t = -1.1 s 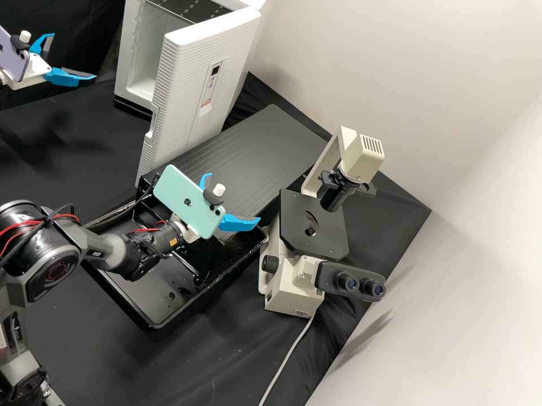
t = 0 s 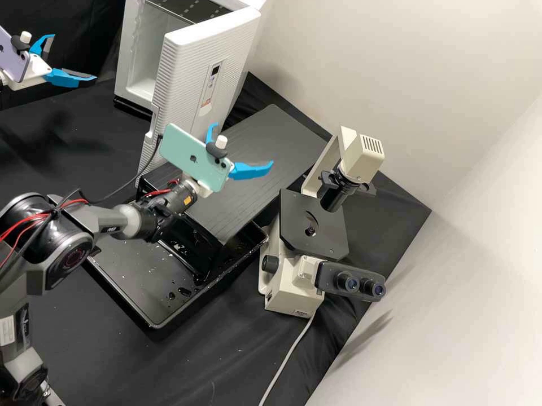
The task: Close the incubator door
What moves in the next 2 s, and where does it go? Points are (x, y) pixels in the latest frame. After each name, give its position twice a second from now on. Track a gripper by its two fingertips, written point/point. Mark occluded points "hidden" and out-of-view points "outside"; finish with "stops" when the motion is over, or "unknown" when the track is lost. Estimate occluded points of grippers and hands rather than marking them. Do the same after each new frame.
white ribbed incubator door: (196, 93) (187, 85) (177, 77) (176, 69) (176, 61)
right gripper: (218, 123)/(274, 162) (186, 82)/(250, 106) (154, 41)/(227, 50) (142, 39)/(215, 45) (130, 37)/(203, 40)

